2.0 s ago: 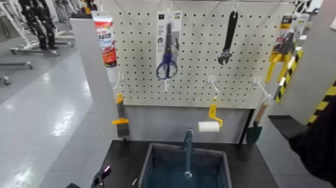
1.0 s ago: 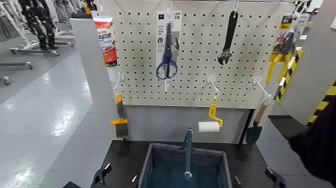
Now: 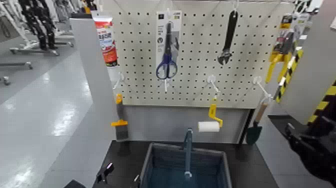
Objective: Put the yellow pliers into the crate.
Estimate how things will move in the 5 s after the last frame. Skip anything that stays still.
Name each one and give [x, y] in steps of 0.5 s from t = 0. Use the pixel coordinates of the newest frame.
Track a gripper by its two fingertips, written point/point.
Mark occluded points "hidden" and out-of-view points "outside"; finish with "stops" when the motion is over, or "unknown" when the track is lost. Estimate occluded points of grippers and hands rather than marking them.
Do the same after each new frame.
yellow pliers in packaging: [286, 46] [286, 46] [286, 46] [286, 46] [286, 46] [286, 46] [282, 44] [284, 43] [287, 39] [289, 33] [284, 37]
robot's left gripper: [113, 167]/[139, 179] [115, 167]/[140, 179] [116, 166]/[141, 178] [117, 165]/[142, 177] stops
robot's right gripper: [288, 129]/[322, 121] [298, 100]/[330, 90] [301, 81]/[327, 72] [294, 69]/[313, 60] [285, 61]/[295, 52] [273, 57]/[279, 49] [265, 52]/[267, 49] [266, 50]/[266, 49] [266, 47]/[266, 46] [276, 33]/[277, 32] [265, 39]/[265, 38]

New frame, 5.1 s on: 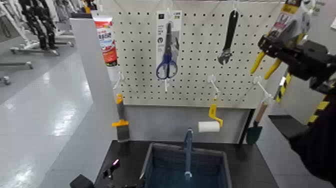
yellow pliers in packaging: [282, 38] [256, 75] [229, 117] [216, 145] [215, 159] [213, 175] [216, 173] [214, 170] [211, 168] stops
robot's right gripper: [261, 43]/[262, 42] [235, 79]/[236, 78] [213, 119]/[214, 118] [202, 147]/[203, 146] [202, 161]/[203, 160] [202, 166]/[208, 161] [206, 168]/[216, 157] [204, 158]/[216, 145] [212, 149]/[232, 134] [225, 168]/[254, 158] outside/[262, 186]

